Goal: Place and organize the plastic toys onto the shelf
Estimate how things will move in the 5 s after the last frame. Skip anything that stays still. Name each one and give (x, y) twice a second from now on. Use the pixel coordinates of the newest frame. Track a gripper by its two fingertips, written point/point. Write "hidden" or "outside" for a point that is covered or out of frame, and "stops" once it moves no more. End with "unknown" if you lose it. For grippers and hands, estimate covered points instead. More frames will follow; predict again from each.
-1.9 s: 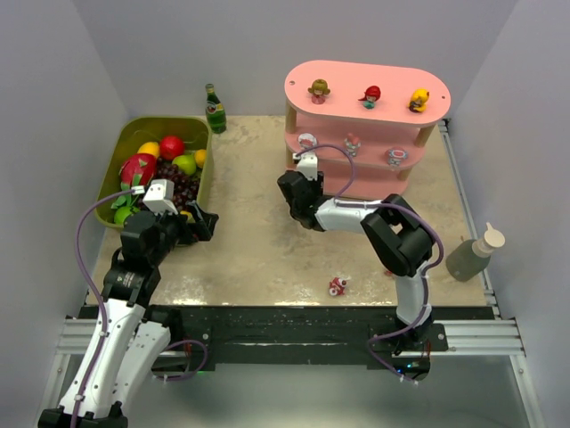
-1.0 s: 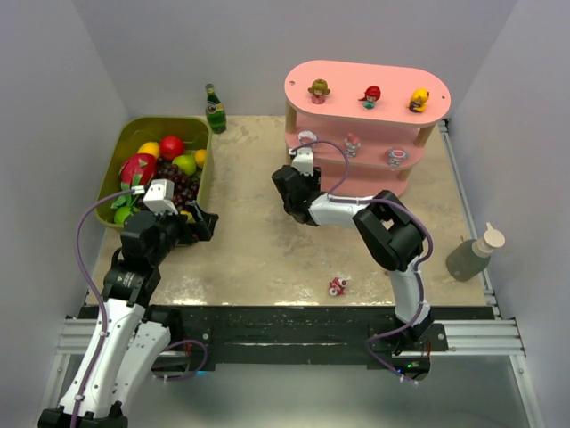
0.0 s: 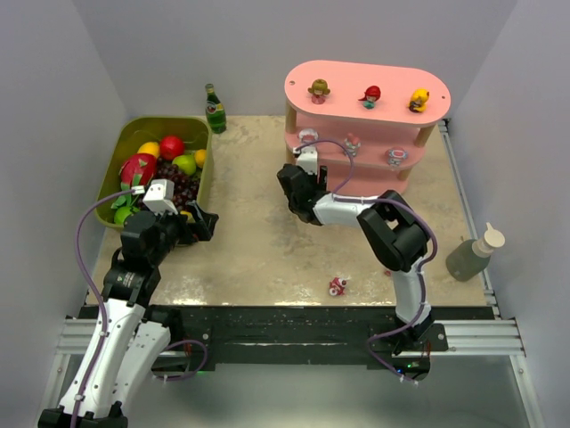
robot's right gripper: (297, 180)/(319, 181) (288, 181)/(312, 180) (316, 210)/(342, 212) (322, 251)/(346, 254) (324, 271)/(346, 278) (322, 279)/(343, 288) (324, 281)/(336, 285) (292, 261)/(303, 258) (273, 246)/(294, 235) (270, 253)/(296, 242) (272, 244)/(299, 243)

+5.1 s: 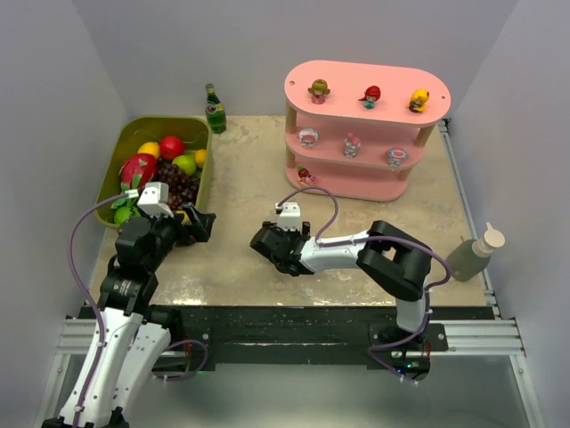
robot's right gripper: (274, 242)/(298, 241) (274, 240)/(294, 242) (279, 241)/(294, 243) (302, 225)/(316, 229) (323, 208)/(336, 211) (327, 196)/(339, 197) (327, 188)/(338, 190) (333, 186)/(344, 188) (333, 184)/(345, 187) (334, 182)/(347, 187) (335, 181)/(349, 187)

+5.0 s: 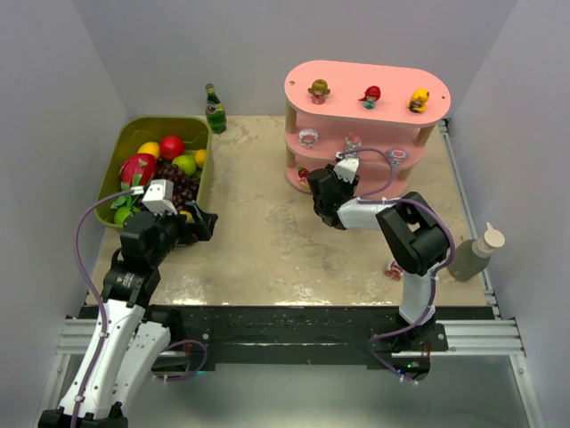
pink bear toy: hidden hidden hidden hidden (319, 241) (310, 264) (306, 281) (303, 285) (299, 284) stops
robot's left gripper: (187, 215)/(216, 215) (187, 215)/(215, 215) (190, 215)/(218, 215) (210, 210)/(234, 214) (229, 215)/(250, 221) (241, 227)/(261, 233) (243, 234)/(264, 239) (244, 237)/(265, 242) (243, 237)/(265, 242) (243, 239)/(265, 245) (259, 253)/(275, 260)
robot's right gripper: (335, 181)/(349, 187) (335, 196)/(355, 204) (336, 213)/(356, 219) (329, 217)/(339, 219) (318, 227)/(328, 228) (300, 263)/(309, 268) (298, 285)/(307, 292) (296, 286)/(305, 294) (291, 280)/(304, 290) (289, 270)/(306, 281) (306, 266)/(318, 271)

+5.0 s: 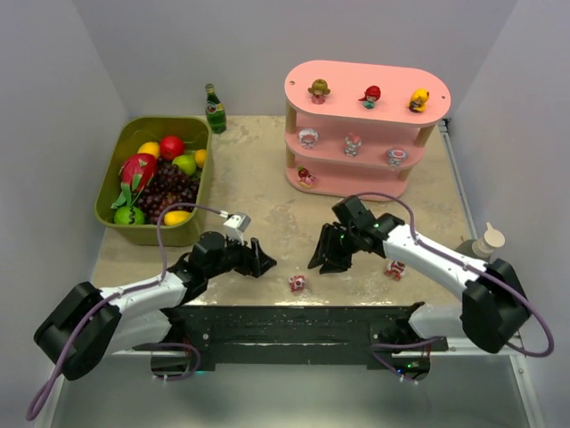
pink bear toy: (297, 284) hidden hidden hidden hidden hidden (309, 279) stops
robot's left gripper: (260, 254)/(275, 261) (265, 264)/(272, 268) (256, 259)/(265, 262) (258, 261)/(267, 265) (265, 263)/(274, 268) (274, 273)/(288, 284) (292, 268)/(309, 287) (299, 270)/(313, 293) (303, 267)/(318, 288) (305, 263)/(320, 285) (307, 261)/(321, 281)
robot's right gripper: (309, 267)/(318, 271) (297, 285)/(297, 285) (285, 289)/(285, 289) (294, 287)/(294, 287) (307, 288)/(307, 288) (317, 285)/(317, 285) (327, 264)/(349, 265) (336, 255)/(360, 257) stops

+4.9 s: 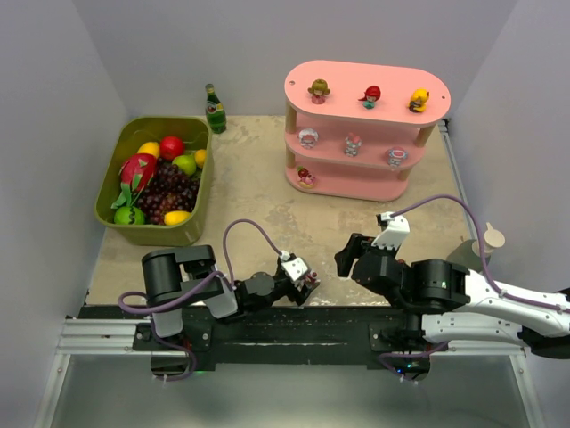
robot's left gripper: (307, 262)/(320, 281) (310, 263)/(321, 278) (317, 256)/(325, 265) (335, 213)/(346, 219) (340, 193)/(351, 197) (336, 187)/(347, 190) (338, 185)/(349, 189) (339, 178)/(351, 181) (339, 177)/(350, 180) (340, 173)/(351, 176) (341, 172)/(352, 175)
robot's right gripper: (337, 255)/(360, 257) (337, 256)/(361, 257) (342, 256)/(366, 259) (350, 253)/(373, 256) (357, 250)/(379, 254) (360, 250)/(382, 254) (363, 249)/(386, 253) stops

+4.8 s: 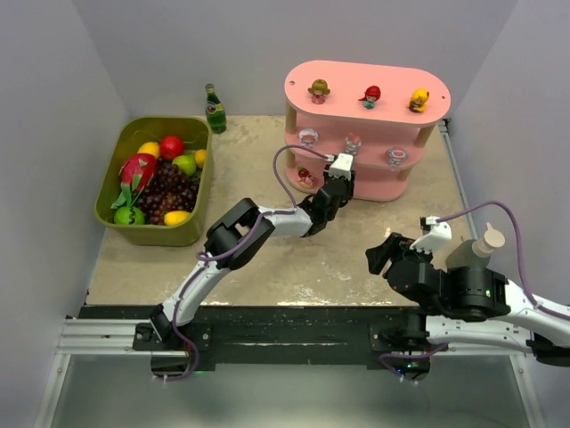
pink and white dessert toy: hidden hidden (395, 268) hidden hidden hidden (395, 268) (394, 265) (390, 256) (379, 228) (371, 205)
robot's left gripper: (341, 172)/(352, 175) (339, 172)/(353, 175) (336, 172)/(355, 177) (331, 175)/(353, 181) (304, 194)/(329, 201) (260, 208)/(286, 214) (263, 223)/(285, 235) (256, 231)/(279, 243) stops
robot's right gripper: (367, 250)/(390, 255) (367, 250)/(390, 255) (368, 250)/(390, 255) (370, 250)/(394, 257) (363, 248)/(389, 256) (385, 239)/(405, 251) (392, 256)/(411, 271) (388, 252)/(402, 263) (392, 248)/(396, 252) (374, 217)/(379, 221) (379, 195)/(382, 200)

